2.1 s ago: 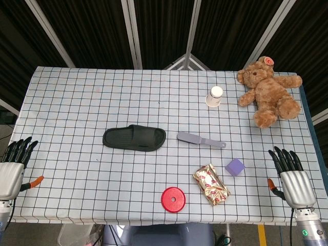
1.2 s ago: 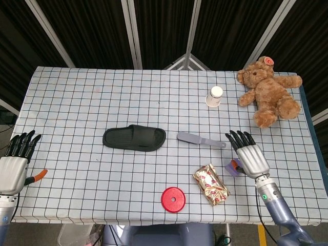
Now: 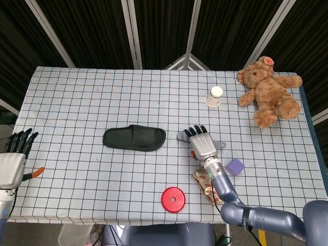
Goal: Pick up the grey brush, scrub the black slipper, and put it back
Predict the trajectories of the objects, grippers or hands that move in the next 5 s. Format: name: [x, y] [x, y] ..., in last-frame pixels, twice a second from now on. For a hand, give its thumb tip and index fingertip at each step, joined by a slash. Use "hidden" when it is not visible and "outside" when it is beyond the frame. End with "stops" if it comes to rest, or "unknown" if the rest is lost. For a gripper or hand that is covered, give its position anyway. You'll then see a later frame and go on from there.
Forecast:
grey brush: [200, 140] [200, 140] [201, 140] [201, 140] [201, 140] [201, 140] [200, 141] [197, 141] [197, 139] [195, 136] [184, 134]
left robot hand: [44, 168]/[38, 133] [42, 167]/[35, 132] [40, 167]/[33, 132] [39, 166]/[31, 131] [38, 166]/[31, 131] [38, 167]/[30, 131] [38, 167]/[31, 132] [41, 168]/[34, 133] [46, 163]/[43, 132] [72, 146]/[76, 120] [101, 149]/[110, 126]
right robot hand: [192, 151]/[184, 130] [192, 148]/[185, 128] [191, 146]/[185, 129] [190, 144]/[184, 128] [190, 144]/[184, 128] [190, 144]/[185, 129] [189, 144]/[185, 129] [187, 144]/[182, 129] [187, 142]/[182, 128] [184, 139]/[179, 124] [173, 138]/[168, 122]

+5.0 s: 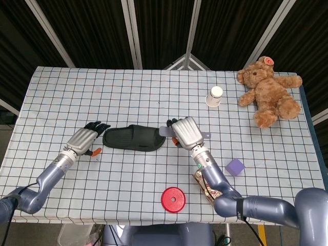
grey brush: [184, 134] [166, 136] [162, 137] [157, 141] [150, 142] [151, 141] [161, 137] [159, 138] [154, 140] [161, 137] [171, 133]
left robot hand: [101, 149]/[110, 126] [98, 155]/[106, 133] [97, 155]/[106, 134] [96, 155]/[106, 133] [96, 155]/[105, 133] [94, 156]/[104, 134] [93, 156]/[102, 134] [93, 156]/[102, 134] [92, 155]/[101, 134] [91, 155]/[100, 134] [91, 155]/[100, 131]
right robot hand: [173, 138]/[168, 122] [155, 142]/[148, 126] [151, 142]/[145, 127] [147, 146]/[141, 131] [139, 147]/[134, 131] [141, 146]/[136, 131] [151, 142]/[146, 127] [149, 144]/[144, 128] [144, 145]/[138, 130] [151, 142]/[145, 127] [161, 138]/[155, 122]

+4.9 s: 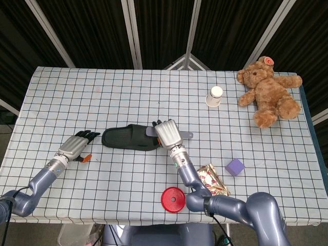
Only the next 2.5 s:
grey brush: [169, 133] [180, 130] [212, 137] [216, 142] stops
left robot hand: [91, 155]/[100, 133] [92, 155]/[99, 124] [72, 158]/[76, 122] [74, 160]/[78, 125] [74, 160]/[77, 126] [60, 164]/[57, 128]
right robot hand: [158, 138]/[153, 122] [170, 137]/[164, 119] [201, 143]/[196, 126] [202, 146]/[197, 129] [201, 148]/[194, 129] [210, 151]/[202, 129]

